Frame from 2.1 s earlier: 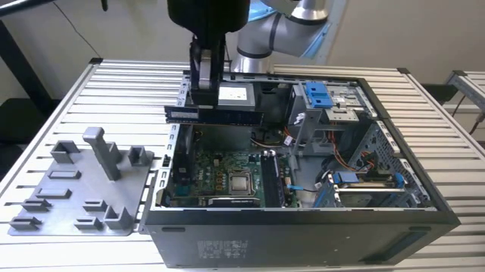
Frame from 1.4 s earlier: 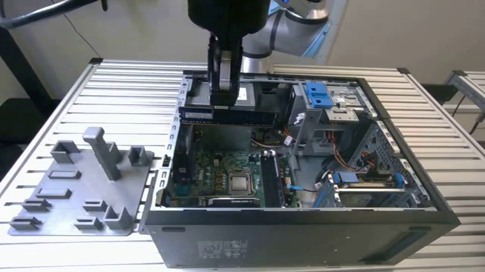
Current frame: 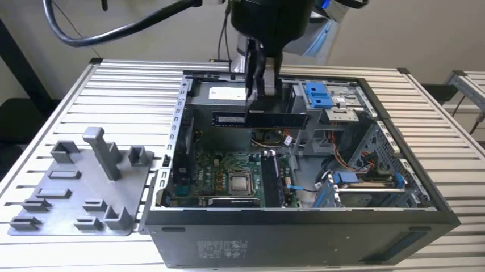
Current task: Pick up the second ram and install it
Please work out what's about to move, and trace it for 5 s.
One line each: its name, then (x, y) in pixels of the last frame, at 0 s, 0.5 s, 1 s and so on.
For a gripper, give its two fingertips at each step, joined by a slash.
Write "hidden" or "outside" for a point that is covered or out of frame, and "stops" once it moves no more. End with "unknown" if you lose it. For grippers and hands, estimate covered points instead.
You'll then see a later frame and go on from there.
RAM stick with white label: (260, 119) (273, 120) (284, 120) (293, 121) (296, 121) (296, 121) (296, 119) (296, 117) (296, 112) (295, 106) (294, 102)
gripper: (254, 119)/(254, 121) (267, 118)/(267, 121) (277, 118)/(278, 120) (285, 118)/(286, 120) (287, 118)/(288, 120) (287, 118)/(288, 120) (287, 117)/(288, 120) (288, 114)/(289, 116) (288, 109)/(289, 111) (287, 104)/(288, 106) (286, 99)/(287, 100)

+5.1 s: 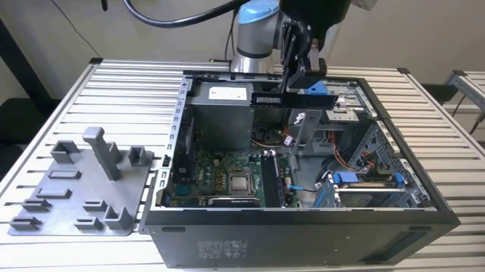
RAM stick with white label: (294, 101) (293, 95) (291, 88) (290, 83) (289, 79) stops
gripper: (286, 97)/(287, 99) (285, 91)/(285, 93) (283, 85)/(284, 86) (282, 79)/(283, 81) (281, 75)/(282, 76) stops

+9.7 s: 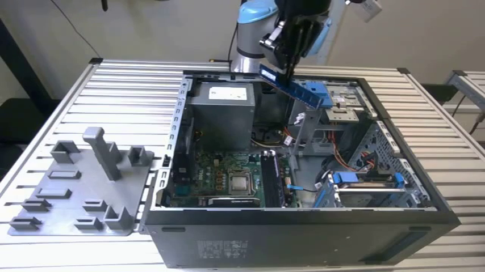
RAM stick with white label: (290, 86) (290, 87) (289, 88) (289, 89) (288, 90) (288, 91) (288, 92) (287, 93) stops

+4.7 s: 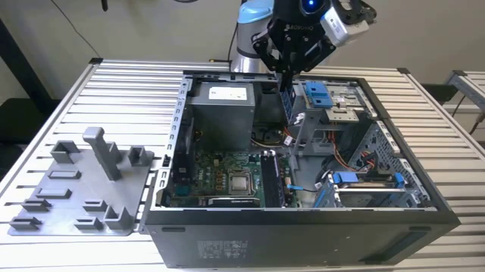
RAM stick with white label: (287, 95) (287, 96) (287, 99) (287, 105) (288, 111) (288, 117) (288, 122) (288, 126) (287, 130) (286, 134) (286, 138)
gripper: (284, 88)/(282, 88) (284, 88)/(282, 88) (285, 91)/(282, 91) (286, 98)/(283, 98) (287, 104)/(284, 104) (287, 109)/(285, 109) (287, 112)/(284, 112) (286, 116)/(284, 116) (285, 119)/(283, 119) (285, 122)/(283, 122) (284, 125)/(282, 125)

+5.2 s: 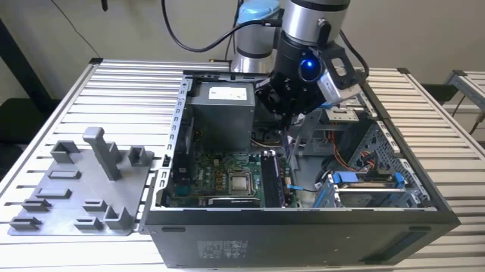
RAM stick with white label: (286, 139) (285, 142) (285, 145) (284, 149) (283, 152) (282, 155) (280, 158) (278, 162) (276, 165) (273, 168) (271, 172)
gripper: (284, 126)/(282, 126) (284, 129)/(282, 129) (283, 132)/(281, 132) (283, 135)/(281, 135) (282, 138)/(280, 138) (281, 140)/(279, 140) (279, 144)/(277, 144) (278, 147)/(276, 147) (276, 150)/(274, 150) (274, 153)/(271, 153) (271, 157)/(269, 157)

